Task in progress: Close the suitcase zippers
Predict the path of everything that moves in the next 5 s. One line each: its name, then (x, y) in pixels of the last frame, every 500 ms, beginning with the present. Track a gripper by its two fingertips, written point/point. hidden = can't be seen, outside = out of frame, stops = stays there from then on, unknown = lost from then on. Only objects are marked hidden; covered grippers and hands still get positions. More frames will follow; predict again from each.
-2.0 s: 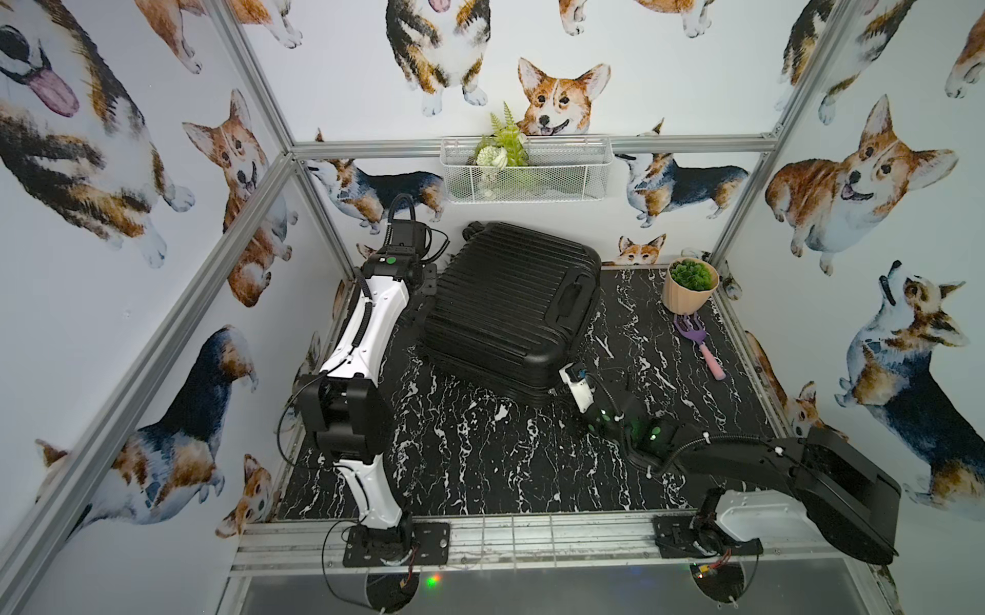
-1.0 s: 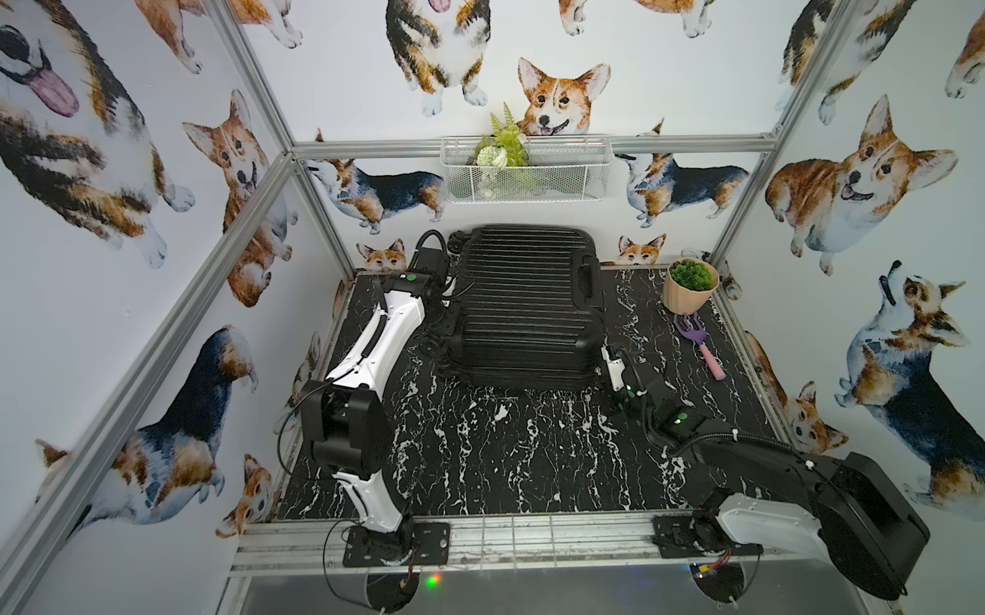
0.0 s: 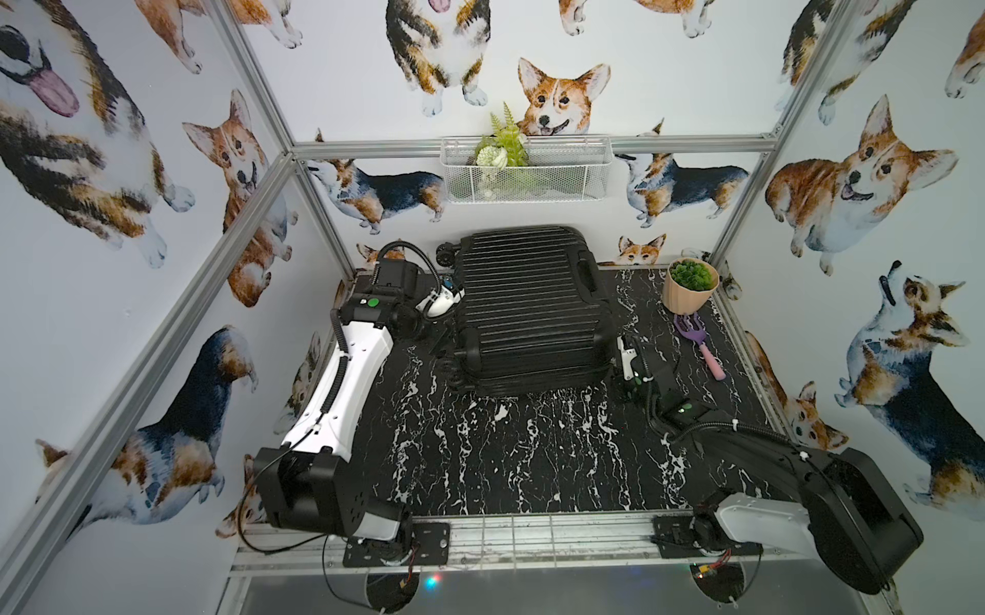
black hard-shell suitcase: (529, 309) (529, 309) (529, 309) (529, 309) (524, 312) (523, 311) (517, 312) (513, 313) stops
left gripper: (453, 335)/(443, 347) (449, 351)/(439, 361) (457, 354)/(448, 366) (460, 357)/(452, 369) (459, 364)/(451, 376) (460, 363)/(452, 375) (471, 374)/(462, 386) (475, 382)/(465, 394) (475, 388)/(466, 400) stops
right gripper: (608, 369)/(614, 366) (608, 369)/(614, 366) (608, 369)/(614, 366) (606, 370)/(613, 367) (602, 375)/(608, 372) (593, 378)/(599, 374) (590, 370)/(596, 365) (588, 366)/(594, 361) stops

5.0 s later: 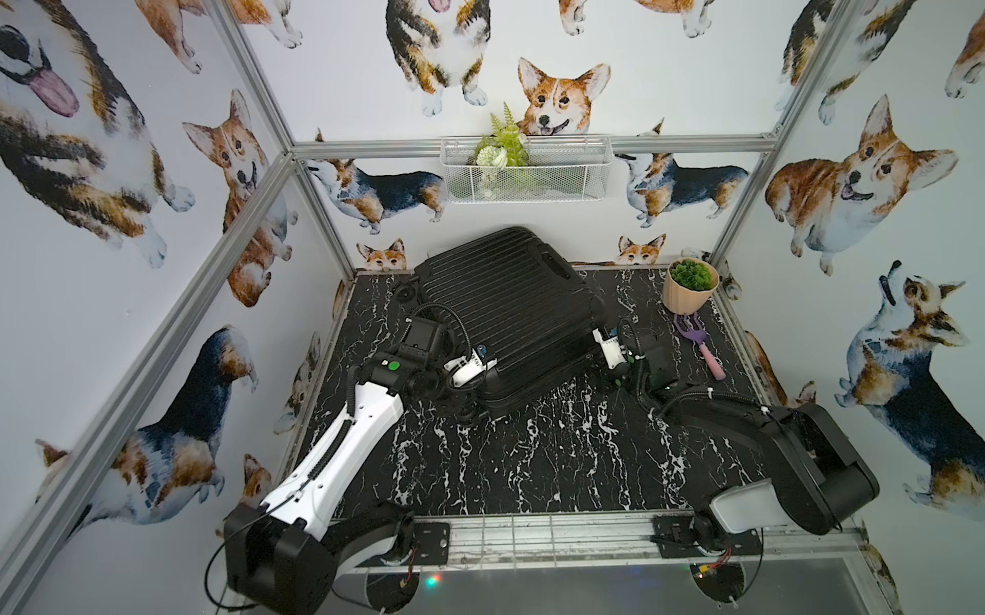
left gripper: (477, 389)/(468, 401) (480, 389)/(471, 403) (496, 392)/(487, 406) (508, 392)/(500, 406) (508, 391)/(501, 404) (511, 391)/(503, 404) (505, 384)/(498, 398) (446, 342)/(442, 359) (415, 322)/(414, 339) stops
right gripper: (588, 361)/(594, 357) (585, 363)/(591, 358) (567, 371)/(573, 366) (553, 379)/(559, 373) (538, 387)/(544, 381) (529, 392)/(535, 386) (533, 395)/(539, 389) (556, 388)/(562, 383) (567, 383)/(573, 379) stops

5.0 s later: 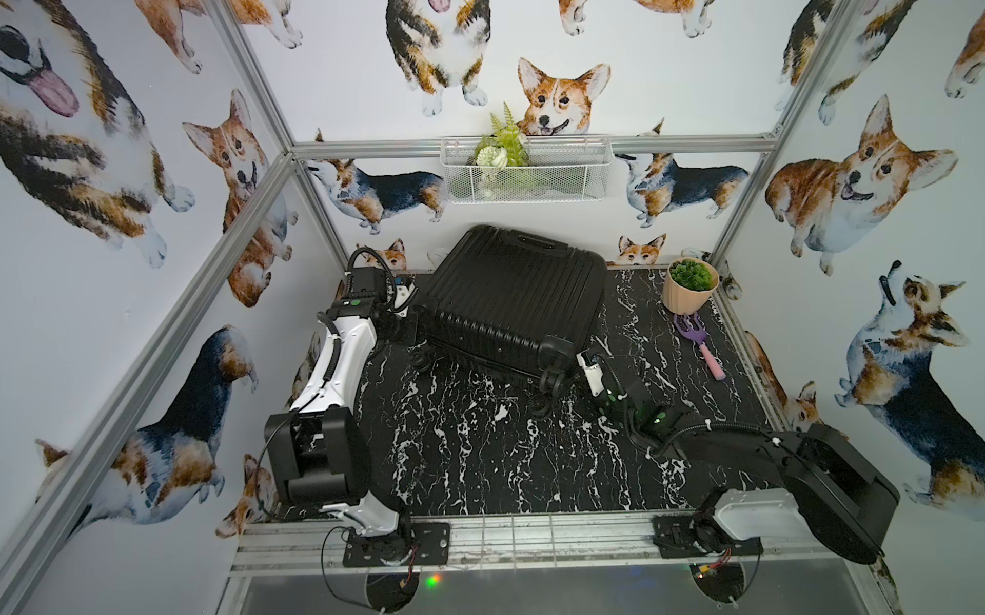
left gripper: (416, 321)/(413, 338) (414, 351)/(413, 367) (413, 357)/(414, 374) (414, 366)/(419, 383) (419, 366)/(428, 383) (423, 365)/(432, 382) (427, 364)/(436, 381) (432, 366)/(440, 383) stops

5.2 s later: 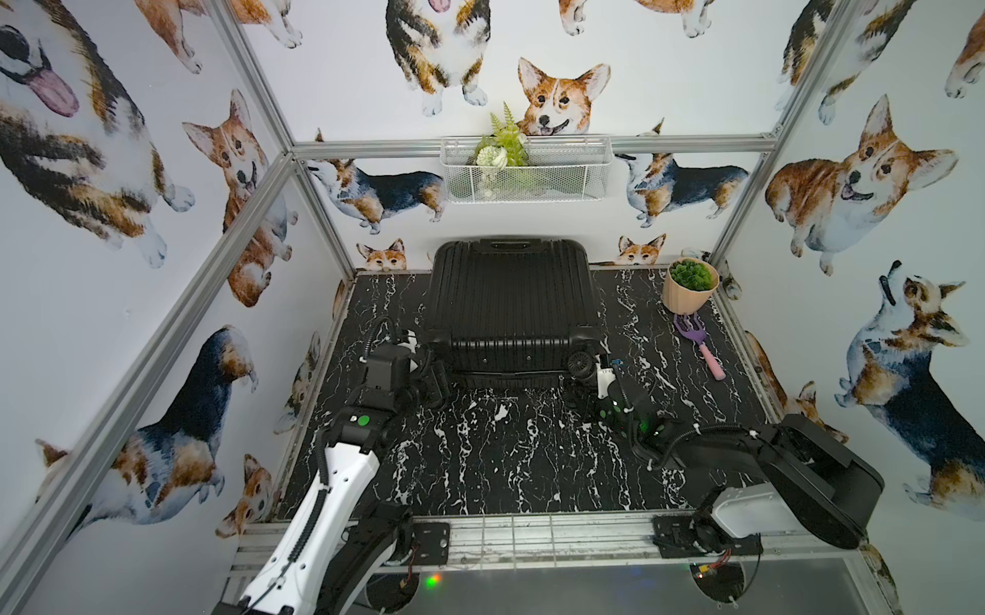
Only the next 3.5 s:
left gripper: (437, 369)/(442, 386) (436, 369)/(439, 386) (422, 361)/(426, 376) (398, 348)/(409, 355) (377, 355)/(391, 357) (388, 370)/(401, 372) (412, 372)/(423, 379) (420, 364)/(431, 371)
right gripper: (573, 389)/(579, 383) (565, 391)/(571, 384) (595, 380)/(603, 376) (631, 371)/(640, 366) (661, 371)/(670, 367) stops

